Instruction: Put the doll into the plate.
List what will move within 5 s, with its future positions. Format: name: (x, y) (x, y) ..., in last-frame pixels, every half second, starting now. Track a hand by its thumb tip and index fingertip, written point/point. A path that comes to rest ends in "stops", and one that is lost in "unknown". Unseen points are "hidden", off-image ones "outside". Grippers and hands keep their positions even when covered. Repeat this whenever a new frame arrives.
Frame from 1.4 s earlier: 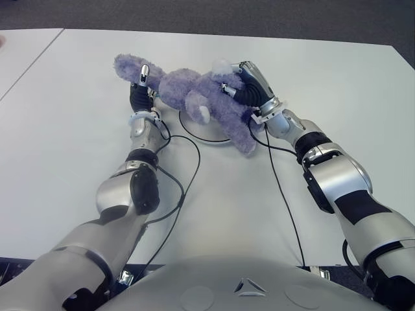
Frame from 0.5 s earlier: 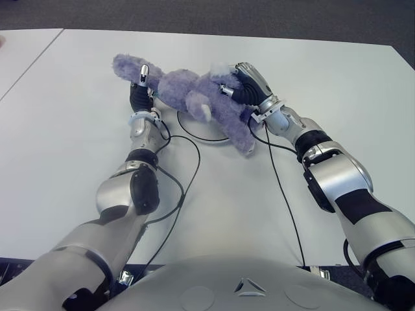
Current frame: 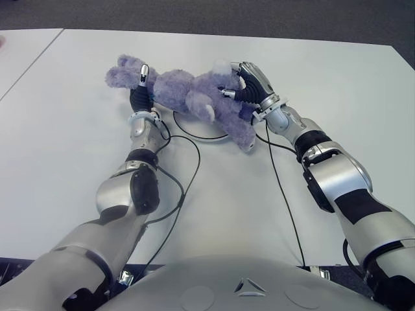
right robot hand: (219, 89)/(226, 67) (220, 89)/(227, 62) (220, 89)/(228, 58) (221, 88)/(229, 53) (219, 100)/(225, 57) (217, 112)/(221, 60) (215, 124)/(217, 64) (223, 112)/(233, 43) (236, 85)/(266, 11) (283, 38)/(313, 1) (325, 3)/(346, 0)

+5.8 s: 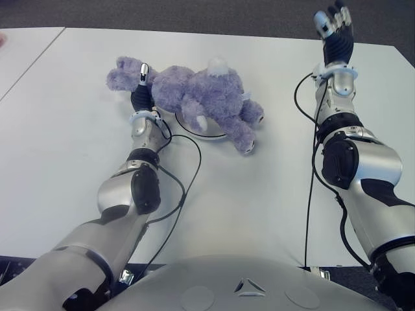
left robot hand: (145, 64)/(143, 70) (144, 64)/(143, 70) (144, 64)/(143, 70) (144, 65)/(143, 71) (159, 68)/(150, 70) (166, 71)/(153, 70) stops
right robot hand: (318, 14)/(338, 1) (303, 54)/(321, 48) (295, 70)/(313, 65) (289, 77)/(306, 72) (280, 81)/(297, 73) (267, 84)/(283, 74) (265, 85)/(279, 75) (261, 87)/(277, 75) (258, 89)/(275, 76) stops

